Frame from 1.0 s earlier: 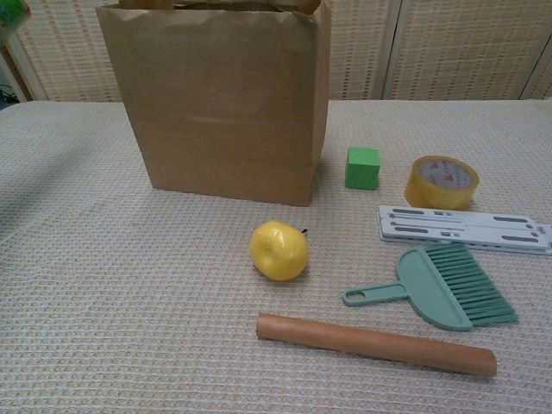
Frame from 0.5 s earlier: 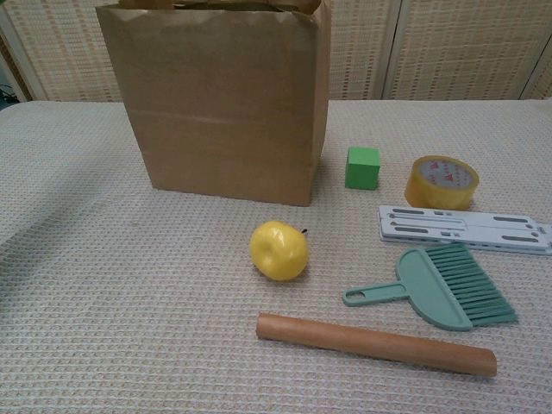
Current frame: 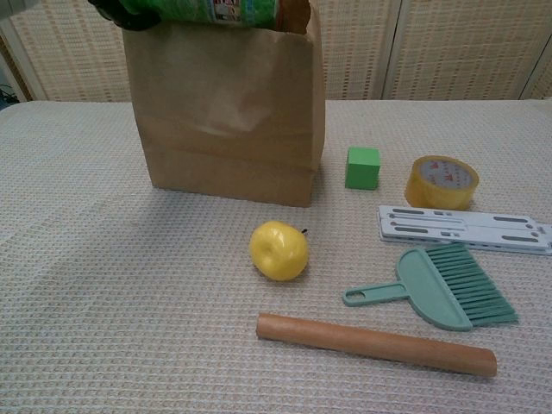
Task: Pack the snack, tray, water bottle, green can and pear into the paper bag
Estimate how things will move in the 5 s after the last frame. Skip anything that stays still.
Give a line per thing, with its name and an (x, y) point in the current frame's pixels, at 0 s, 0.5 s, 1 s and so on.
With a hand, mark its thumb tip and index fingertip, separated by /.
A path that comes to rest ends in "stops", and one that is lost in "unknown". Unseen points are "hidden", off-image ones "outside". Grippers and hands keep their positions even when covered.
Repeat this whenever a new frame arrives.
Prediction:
green can: (204, 5) (254, 6) (247, 9) hidden hidden hidden hidden hidden hidden hidden hidden
yellow pear: (279, 250) (279, 250) (279, 250) (279, 250) (279, 250) (279, 250) (279, 250) (279, 250) (297, 253) (273, 246) (279, 250)
five-fingered robot hand: (159, 18)/(177, 0) (198, 10)/(237, 0) (204, 5)/(241, 0) (162, 0)/(203, 0) outside outside (71, 257)/(157, 186) (179, 300)/(260, 248) (229, 271)/(299, 210) (256, 277)/(327, 211) (263, 290)/(327, 229)

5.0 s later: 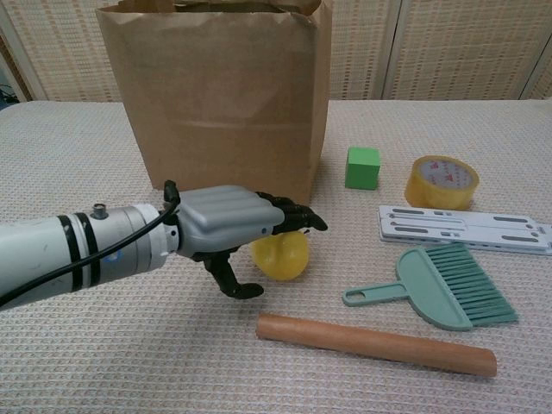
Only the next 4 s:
yellow pear: (279, 250) (285, 249) (240, 229) (120, 123) (1, 19) hidden (213, 2) hidden hidden
five-fingered robot hand: (263, 290)/(327, 229) (274, 287)/(322, 247) (239, 254)/(275, 224) (154, 173)/(185, 141) outside outside (228, 9)/(259, 0) (246, 21)/(285, 0) outside

